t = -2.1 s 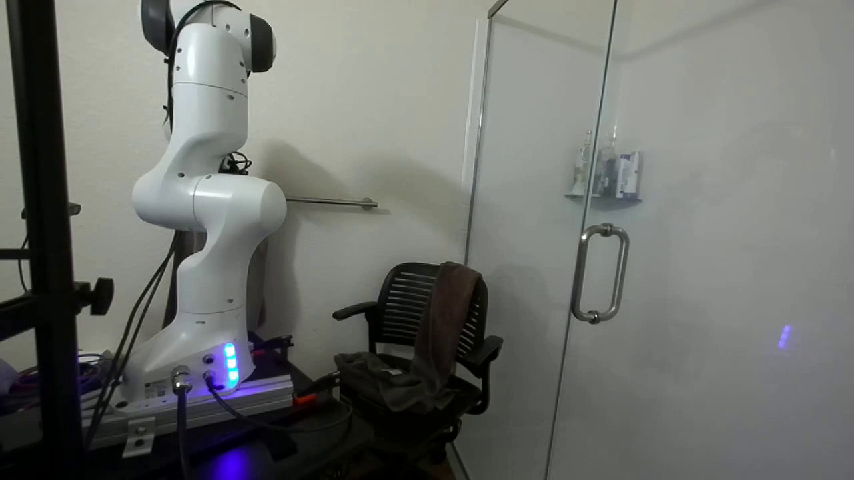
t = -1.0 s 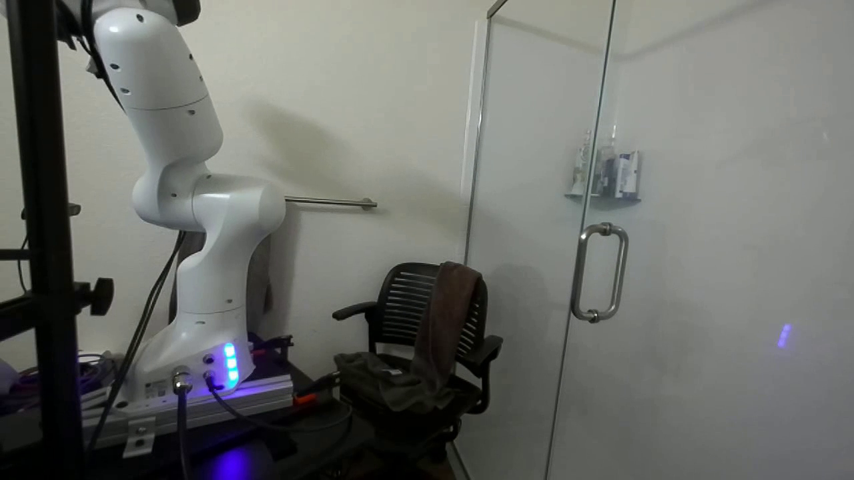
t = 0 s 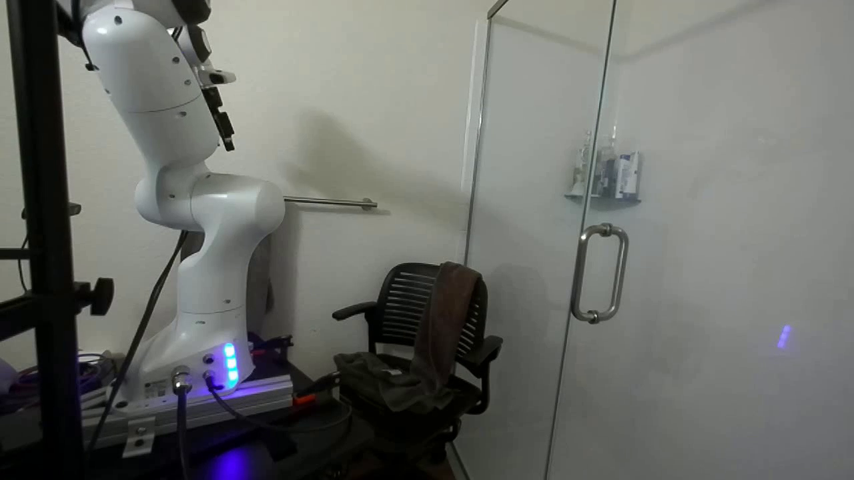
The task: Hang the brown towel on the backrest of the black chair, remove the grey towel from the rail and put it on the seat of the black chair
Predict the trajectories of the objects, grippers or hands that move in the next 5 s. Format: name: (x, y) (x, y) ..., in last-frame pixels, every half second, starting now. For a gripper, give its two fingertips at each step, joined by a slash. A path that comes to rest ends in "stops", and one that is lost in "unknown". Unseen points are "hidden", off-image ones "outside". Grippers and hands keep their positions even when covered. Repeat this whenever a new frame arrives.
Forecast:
grey towel: (224, 261) (224, 261) (224, 261) (224, 261) (224, 261) (224, 261) (224, 261) (224, 261) (224, 261) (230, 243) (237, 222)
gripper: (232, 147)/(218, 143) (245, 178)/(224, 181) (247, 182)/(226, 183) (248, 203)/(222, 198) (237, 216)/(208, 213) (241, 204)/(214, 208) (237, 199)/(209, 201) (242, 199)/(222, 200) (237, 201)/(230, 201) (234, 185)/(229, 185) (233, 134)/(229, 135)

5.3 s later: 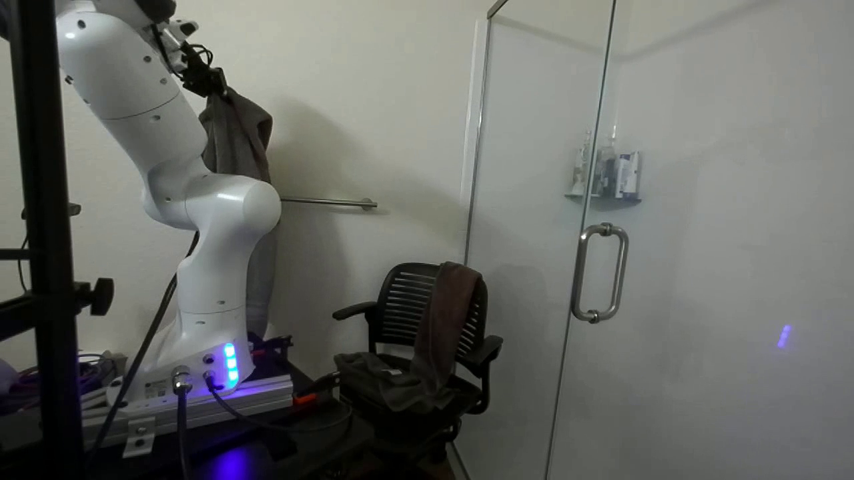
grey towel: (240, 211) (256, 179) (272, 148) (292, 127) (316, 145) (322, 153) (375, 193) (393, 235) (384, 213) (396, 226) (408, 238)
gripper: (231, 101)/(226, 102) (228, 88)/(224, 90) (262, 43)/(259, 45) outside outside outside (392, 72)/(392, 70) (393, 111)/(393, 110) (397, 102)/(397, 102) (426, 123)/(426, 122) (450, 136)/(451, 134)

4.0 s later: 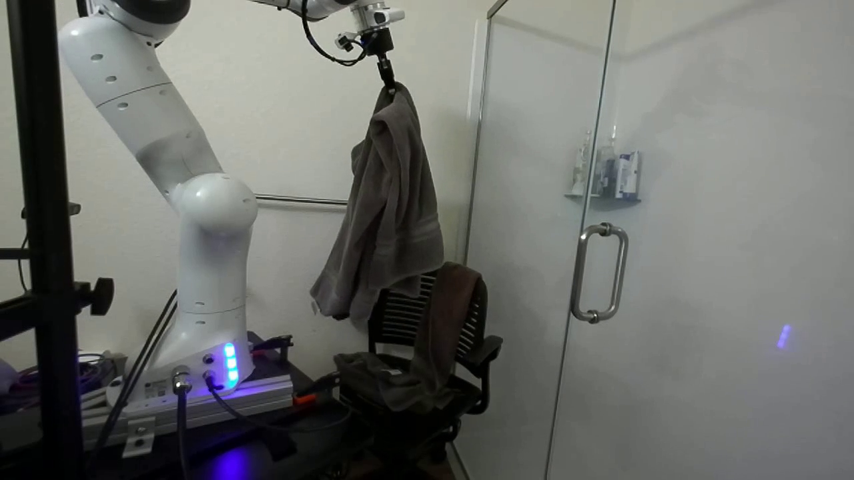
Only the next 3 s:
grey towel: (384, 213) (396, 226) (408, 238) (419, 249) (428, 254) (424, 307) (412, 373)
gripper: (397, 102)/(397, 102) (426, 123)/(426, 122) (450, 136)/(451, 134) (426, 145)/(428, 144) (426, 153)/(428, 152) (425, 139)/(432, 133) (425, 130)/(438, 120)

